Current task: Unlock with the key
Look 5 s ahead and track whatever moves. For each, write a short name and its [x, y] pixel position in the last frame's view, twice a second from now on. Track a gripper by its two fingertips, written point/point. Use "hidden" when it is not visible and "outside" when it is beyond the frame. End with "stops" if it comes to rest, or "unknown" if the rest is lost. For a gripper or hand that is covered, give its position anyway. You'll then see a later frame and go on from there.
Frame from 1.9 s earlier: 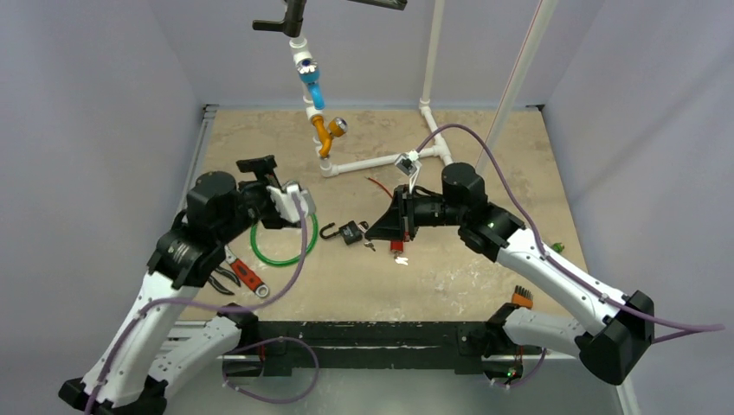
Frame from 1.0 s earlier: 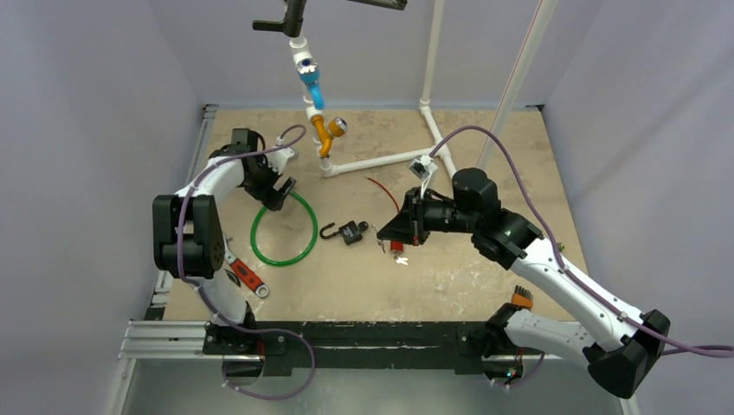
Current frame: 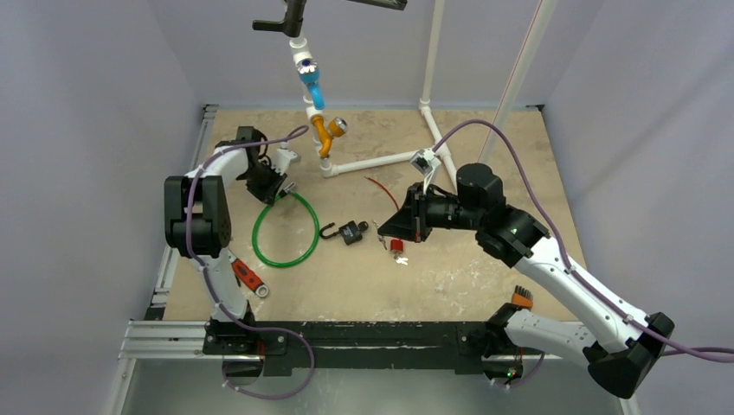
green cable lock: [286, 227] [285, 232] [284, 236] [284, 236] [284, 237] [281, 243] [280, 251] [300, 247] stops
small metal keys on ring: [380, 235] [381, 235] [382, 235] [383, 235] [381, 235] [381, 235] [381, 233] [380, 236] [371, 269] [361, 268] [352, 264]
robot's left gripper: [270, 202]/[273, 205] [269, 190]/[270, 191] [274, 209]/[279, 217] [271, 205]/[280, 215] [276, 204]/[283, 214] [278, 216]/[279, 218] [273, 214]/[275, 217] [304, 210]/[304, 214] [316, 223]/[315, 227] stops
robot's right gripper: [379, 229]/[380, 228] [381, 230]/[382, 229] [382, 230]/[383, 229] [382, 230]/[383, 230] [381, 229]/[382, 229] [381, 229]/[382, 228] [381, 228]/[382, 227] [382, 232]/[383, 230] [370, 266]/[370, 264] [360, 265]/[360, 264] [350, 261]/[351, 260]

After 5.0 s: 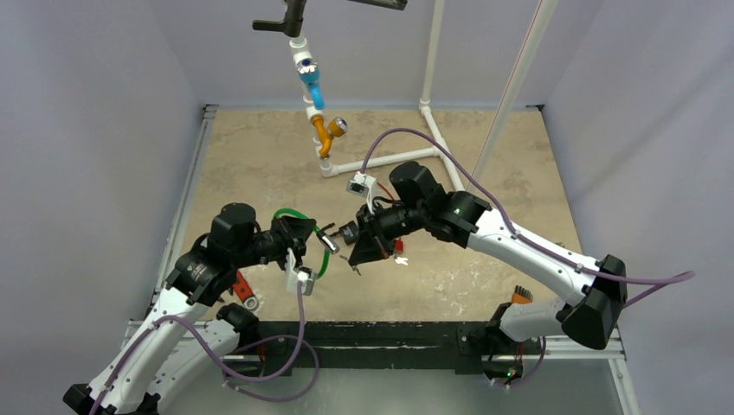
small metal keys on ring: [351, 264] [349, 264] [348, 262] [349, 260] [347, 254] [347, 249] [356, 244] [349, 240] [347, 238] stops
robot's right gripper: [350, 261]/[350, 260] [348, 260]/[349, 259] [348, 258]/[348, 257] [348, 255]/[348, 254] [345, 250]/[346, 250] [342, 245]/[343, 244] [354, 236]/[355, 235] [348, 234]/[349, 233] [344, 233]/[345, 232] stops

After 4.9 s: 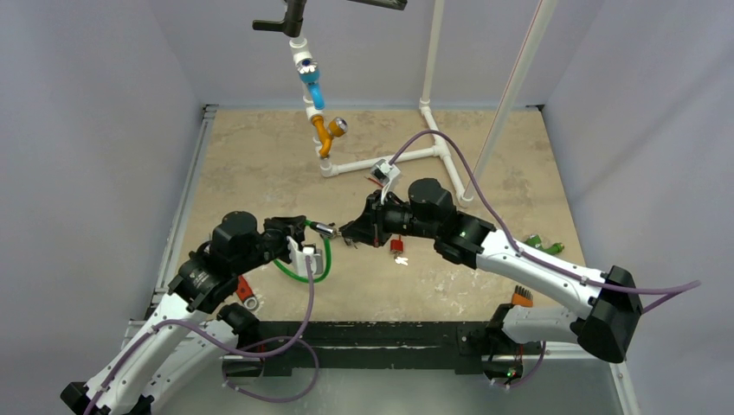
green cable lock: [303, 250] [299, 245] [296, 241] [295, 243] [298, 252] [308, 257] [314, 259] stops
small metal keys on ring: [345, 236] [341, 232] [340, 229] [340, 229] [344, 230] [351, 227] [362, 226] [362, 232] stops
robot's left gripper: [305, 218]/[306, 222] [299, 214]/[299, 218] [298, 210]/[299, 214] [299, 213]/[299, 216] [300, 219]/[300, 223] [311, 219]/[312, 223] [315, 223]/[317, 228] stops
robot's right gripper: [343, 231]/[344, 230] [338, 227]/[339, 226] [337, 224]/[338, 223] [337, 223]/[338, 222] [335, 222]/[336, 222] [350, 221]/[351, 220] [361, 215]/[362, 214] [357, 230]/[357, 229] stops

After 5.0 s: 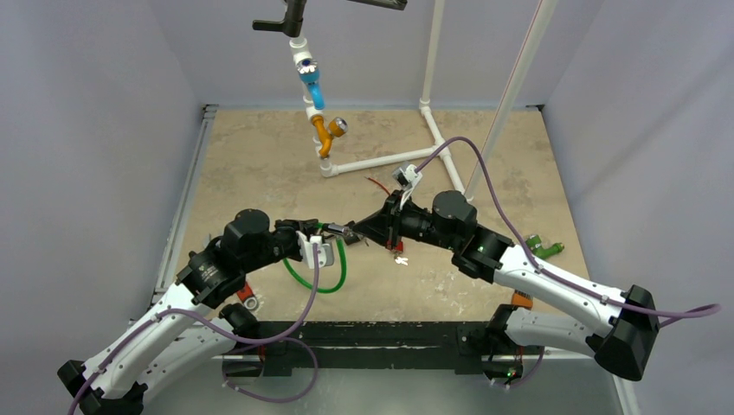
robot's left gripper: [318, 221]/[319, 226] [317, 221]/[318, 226] [314, 218]/[315, 222] [315, 217]/[316, 221] [313, 217]/[314, 221] [314, 218]/[315, 222] [316, 215]/[317, 219] [317, 217]/[318, 221] [333, 224]/[335, 259] [338, 240]/[336, 259] [335, 245]/[335, 252]
robot's right gripper: [354, 227]/[355, 226] [353, 226]/[354, 225] [350, 223]/[351, 222] [349, 221]/[350, 220] [346, 220]/[347, 220] [343, 225]/[346, 222] [338, 231]/[350, 220] [337, 229]/[339, 227] [342, 241]/[344, 237] [342, 241]/[344, 235] [336, 251]/[342, 231]

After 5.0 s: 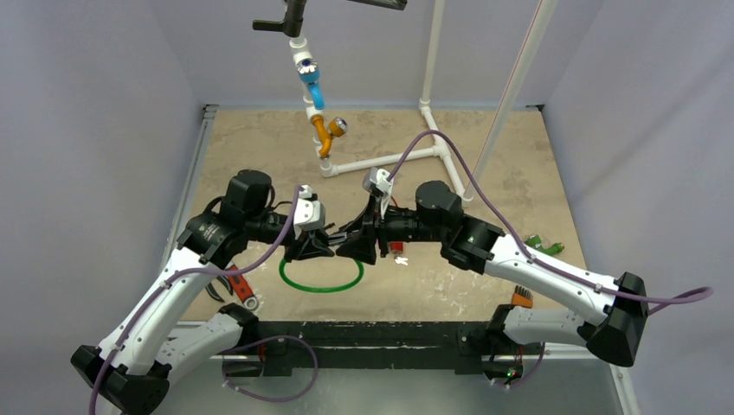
green cable lock: [321, 261] [319, 261] [322, 261] [323, 261] [320, 264] [316, 262] [314, 264] [314, 264] [310, 264] [299, 245] [297, 234]
robot's left gripper: [335, 245]/[335, 252] [331, 243]/[332, 249] [333, 239]/[335, 245] [333, 240]/[335, 246] [330, 245]/[332, 251] [327, 247]/[328, 254] [326, 249]/[326, 256] [327, 249]/[327, 257] [326, 250]/[327, 257] [316, 231]/[317, 238] [315, 222]/[315, 229]
robot's right gripper: [337, 250]/[342, 234] [365, 214]/[370, 207] [370, 202]/[372, 201] [355, 214]/[356, 213] [349, 217]/[350, 216] [367, 209]/[383, 193] [350, 240]/[356, 221] [345, 249]/[346, 240] [344, 242]/[345, 241] [339, 231]/[339, 230] [337, 229]/[337, 229]

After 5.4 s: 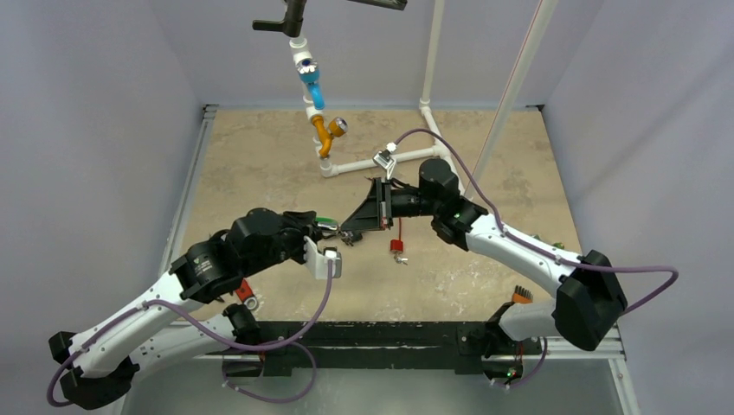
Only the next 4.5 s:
green cable lock: [300, 229] [298, 230] [298, 229] [316, 243] [327, 250] [328, 245] [330, 240] [338, 245] [339, 257] [340, 268]
small metal keys on ring: [344, 233] [347, 232] [347, 232] [342, 229] [343, 220] [345, 207] [338, 194] hidden hidden hidden
robot's left gripper: [316, 215]/[316, 221] [319, 213]/[319, 219] [324, 214]/[325, 221] [320, 217]/[322, 225] [327, 223]/[329, 231] [325, 213]/[328, 221] [314, 198]/[317, 205] [309, 209]/[312, 216] [301, 231]/[303, 237] [295, 228]/[300, 240]
robot's right gripper: [341, 227]/[342, 228] [340, 225]/[343, 229] [352, 195]/[357, 202] [373, 203]/[380, 190] [361, 264]/[357, 231] [351, 234]/[351, 232] [370, 248]/[371, 245] [379, 244]/[381, 242] [379, 251]/[381, 250] [380, 254]/[383, 253]

